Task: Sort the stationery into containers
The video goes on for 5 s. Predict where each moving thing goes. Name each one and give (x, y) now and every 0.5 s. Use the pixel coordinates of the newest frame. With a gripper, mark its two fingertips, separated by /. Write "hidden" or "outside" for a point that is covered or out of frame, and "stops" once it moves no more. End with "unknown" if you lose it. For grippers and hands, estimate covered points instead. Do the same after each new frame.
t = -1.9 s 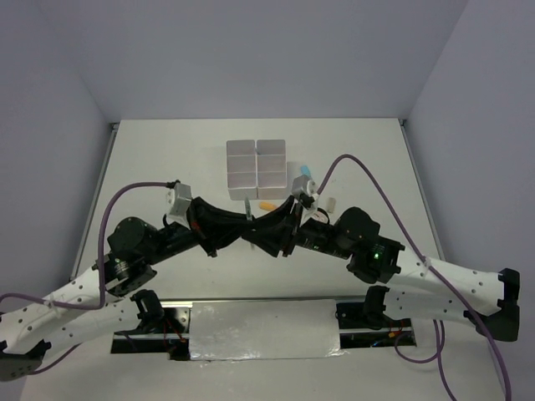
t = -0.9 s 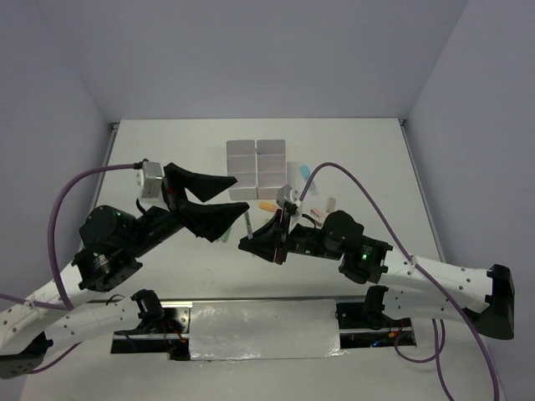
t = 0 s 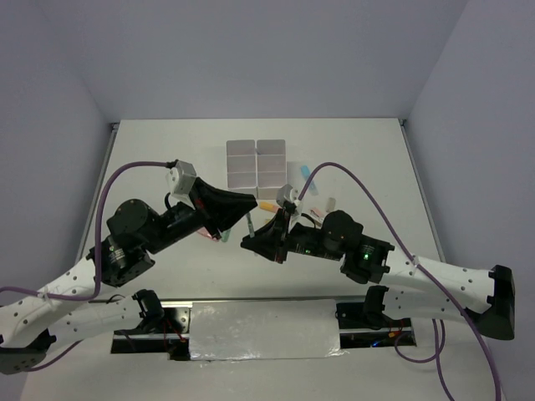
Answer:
thin green pen: (251, 230) (250, 216) (248, 220) (245, 226) (241, 220) (239, 220) (242, 222) (239, 222) (237, 217) (250, 182) (267, 134)
robot's left gripper: (255, 199)/(256, 201) (258, 185)/(259, 187) (248, 188)/(250, 189) (256, 196)/(257, 198) (252, 204)/(256, 210) (248, 212)/(250, 215) (249, 214)/(251, 217) (246, 215)/(248, 218) (239, 205)/(247, 215) (196, 181)/(224, 179) (175, 207)/(207, 204)
robot's right gripper: (240, 242)/(241, 239) (243, 223)/(244, 220) (238, 228)/(240, 226) (233, 236)/(234, 233) (227, 233)/(228, 230) (225, 233)/(226, 230) (229, 231)/(231, 223) (235, 225)/(236, 221) (233, 217)/(233, 216) (250, 180)/(251, 180) (268, 141)/(269, 140)

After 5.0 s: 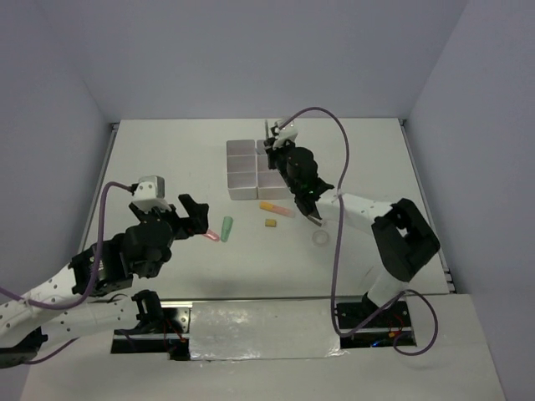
thin green pen: (267, 134) (265, 131) (264, 139) (263, 150) hidden (263, 151) (263, 151) (263, 151) (263, 151) (263, 151) hidden
robot's left gripper: (175, 207)/(207, 204) (178, 214)/(209, 214) (178, 215)/(209, 215) (181, 215)/(213, 216) (168, 214)/(200, 207) (156, 216)/(189, 211) (157, 216)/(190, 211) (161, 216)/(194, 212) stops
robot's right gripper: (268, 140)/(269, 140) (265, 132)/(267, 131) (263, 137)/(267, 136) (252, 148)/(275, 138) (269, 173)/(292, 156) (263, 209)/(291, 204) (260, 227)/(279, 225) (265, 223)/(279, 222) (265, 217)/(275, 216) (269, 168)/(279, 167) (263, 165)/(273, 162)

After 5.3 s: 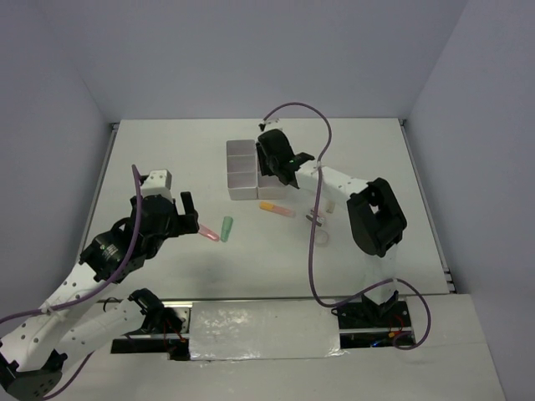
off-white eraser: (330, 205) (330, 205) (330, 205) (330, 205) (329, 204) (327, 198) (307, 174) (279, 154) (268, 157) (266, 166) (266, 168)
robot's right gripper: (265, 165)/(276, 163) (267, 168)/(285, 165) (334, 186)/(347, 189) (330, 205)/(341, 207) (328, 203)/(339, 205) (329, 202)/(335, 203) (314, 165)/(319, 166) (274, 161)/(278, 165) (274, 152)/(277, 157) (272, 159)/(275, 164) (269, 156)/(275, 167)

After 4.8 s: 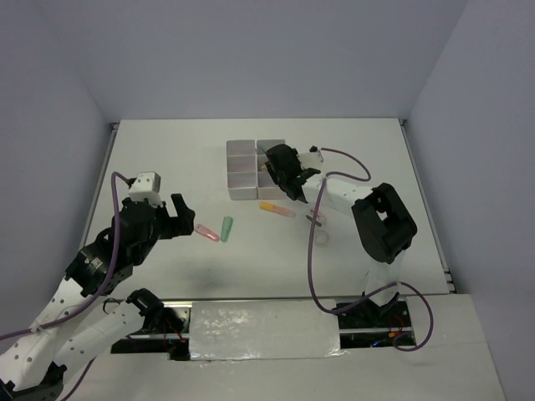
clear tape roll: (321, 238) (321, 238) (321, 238) (321, 238) (321, 238) (319, 236) (313, 230) (295, 225) (287, 222) (285, 221) (277, 206)
robot's left gripper: (163, 213)/(194, 211) (164, 213)/(195, 211) (159, 212)/(191, 210) (159, 213)/(191, 210) (160, 213)/(192, 210) (160, 213)/(192, 210) (200, 217)/(225, 214) (272, 215)/(292, 216) (274, 218)/(291, 219) (280, 218)/(287, 218) (268, 201)/(276, 200)
robot's right gripper: (271, 161)/(275, 168) (267, 154)/(274, 164) (273, 165)/(294, 163) (309, 208)/(330, 206) (323, 234)/(335, 235) (325, 240)/(334, 241) (320, 232)/(322, 232) (297, 222)/(299, 222) (289, 219)/(291, 219) (288, 220)/(289, 221) (309, 212)/(327, 218)

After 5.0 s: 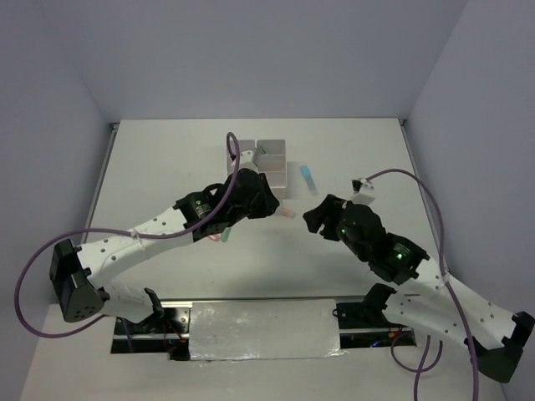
blue highlighter: (309, 180) (309, 180) (309, 180) (309, 180) (309, 180) (309, 180) (309, 180) (309, 180) (317, 170) (324, 157) (285, 188)
robot's left gripper: (270, 203)/(277, 202) (270, 191)/(274, 184) (267, 188)/(270, 181) (264, 186)/(267, 179) (268, 184)/(271, 175) (268, 191)/(275, 173) (249, 183)/(271, 164) (176, 206)/(208, 200) (163, 217)/(195, 213) (199, 186)/(226, 184) (247, 169)/(266, 168)
robot's right gripper: (305, 213)/(323, 218) (335, 215)/(353, 222) (345, 216)/(364, 223) (345, 218)/(365, 223) (344, 217)/(364, 222) (341, 217)/(361, 221) (318, 196)/(340, 198) (306, 185)/(323, 183) (314, 183)/(320, 182) (324, 157)/(331, 157) (282, 193)/(287, 189)

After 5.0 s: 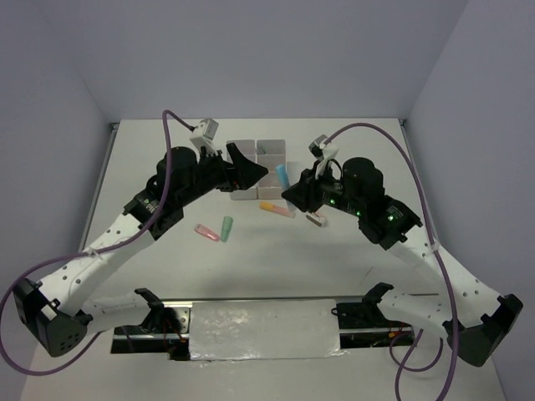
blue highlighter: (286, 188) (273, 188) (260, 187) (240, 160) hidden hidden (237, 152) stops
robot's left gripper: (246, 170)/(266, 168) (254, 169)/(270, 169) (262, 171)/(268, 171) (238, 143)/(246, 145) (232, 121)/(240, 123) (231, 127)/(239, 128) (222, 130)/(245, 134) (188, 104)/(217, 93) (170, 163)/(200, 157) (174, 164)/(204, 163) (175, 164)/(205, 164)
robot's right gripper: (283, 192)/(288, 188) (271, 192)/(276, 188) (257, 194)/(263, 189) (288, 190)/(315, 177) (289, 206)/(315, 193) (286, 208)/(311, 194) (282, 209)/(308, 195) (279, 211)/(300, 200) (278, 217)/(292, 203) (274, 216)/(286, 203) (273, 222)/(283, 211)

